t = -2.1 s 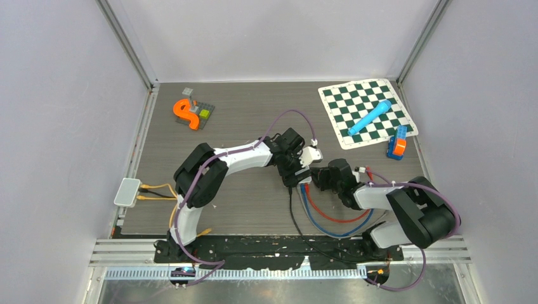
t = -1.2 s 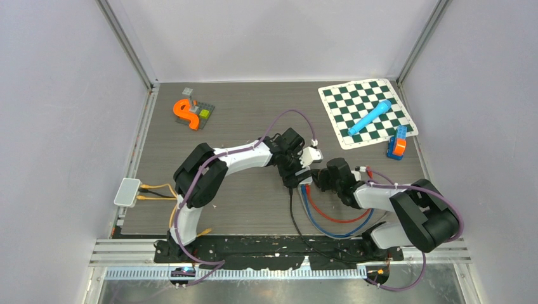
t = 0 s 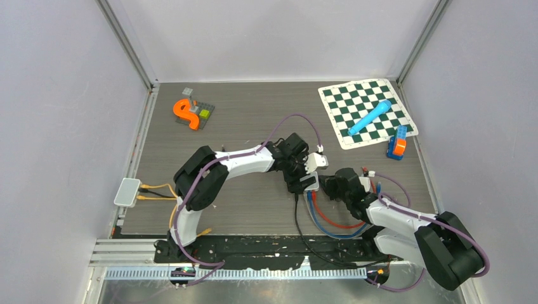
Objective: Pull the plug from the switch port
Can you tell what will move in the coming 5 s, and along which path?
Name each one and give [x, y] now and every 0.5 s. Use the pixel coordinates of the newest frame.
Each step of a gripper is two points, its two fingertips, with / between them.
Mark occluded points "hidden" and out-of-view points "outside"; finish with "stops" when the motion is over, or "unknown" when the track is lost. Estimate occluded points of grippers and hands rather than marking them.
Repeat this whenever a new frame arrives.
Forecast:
black power adapter with cord: hidden hidden hidden hidden hidden hidden [351, 187] [351, 186] [349, 184] [347, 181] [343, 177]
robot's left gripper: [297, 175]/[301, 191] [297, 176]/[301, 192] [298, 176]/[301, 192] [295, 176]/[298, 193] [294, 175]/[298, 192] [291, 172]/[299, 192] [288, 157]/[298, 177] [287, 158]/[298, 178] [287, 158]/[297, 178] stops
robot's right gripper: [321, 178]/[321, 179] [321, 179]/[321, 180] [322, 179]/[322, 180] [327, 177]/[327, 178] [329, 180]/[329, 181] [331, 169]/[332, 170] [319, 168]/[320, 168] [317, 160]/[328, 169] [348, 169]/[360, 181] [356, 181]/[367, 195] [346, 174]/[357, 184]

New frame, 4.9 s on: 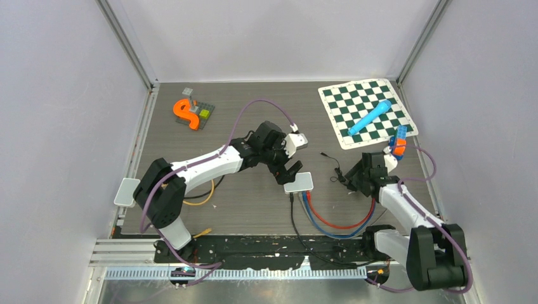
robot's left gripper: [285, 160]/[295, 180] [284, 161]/[294, 181] [284, 161]/[294, 181] [282, 161]/[293, 181] [282, 161]/[292, 181] [282, 161]/[293, 181] [280, 163]/[291, 182] [281, 163]/[292, 183] [287, 168]/[295, 189] [292, 173]/[297, 194] [292, 175]/[297, 195]
robot's right gripper: [348, 176]/[359, 187] [342, 166]/[356, 173] [335, 148]/[343, 152] [322, 153]/[328, 156] [318, 163]/[320, 163] [318, 169]/[324, 168] [328, 160]/[336, 161] [318, 182]/[325, 185] [312, 189]/[317, 192] stops

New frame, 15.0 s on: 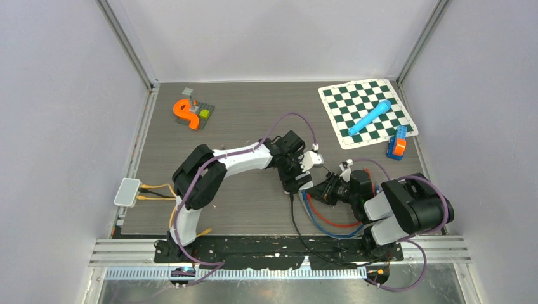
red ethernet cable: [343, 207] [344, 208] [344, 208] [344, 209] [346, 208] [350, 203] [357, 195] [354, 190] [348, 182] [341, 174] [339, 173]
robot's left gripper: [292, 176]/[297, 192] [292, 177]/[297, 192] [293, 177]/[297, 193] [293, 178]/[298, 193] [289, 174]/[295, 189] [290, 176]/[295, 191] [291, 176]/[296, 197] [283, 163]/[293, 184] [264, 149]/[281, 166] stops
robot's right gripper: [307, 191]/[308, 192] [308, 193]/[309, 194] [309, 194]/[310, 195] [309, 194]/[310, 195] [310, 200]/[311, 201] [320, 180]/[321, 181] [336, 157]/[337, 158] [332, 155]/[334, 156] [319, 147]/[321, 148] [313, 139]/[314, 140] [309, 138]/[315, 142]

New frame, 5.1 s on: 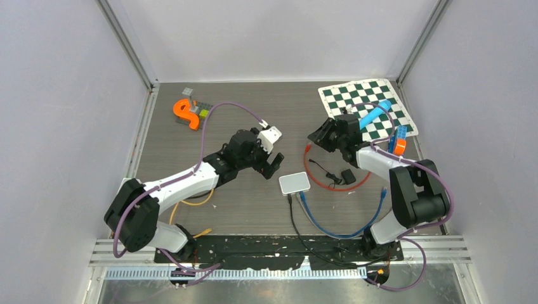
robot's left gripper: [262, 149]/[279, 166] [263, 151]/[279, 169] [270, 162]/[283, 180] [278, 171]/[287, 191] [278, 175]/[285, 196] [280, 176]/[286, 197] stops
robot's right gripper: [309, 137]/[315, 141] [316, 160]/[324, 162] [314, 179]/[321, 180] [315, 181]/[322, 183] [313, 182]/[319, 184] [310, 185]/[316, 188] [307, 188]/[312, 192] [302, 189]/[307, 192] [301, 189]/[303, 192] stops

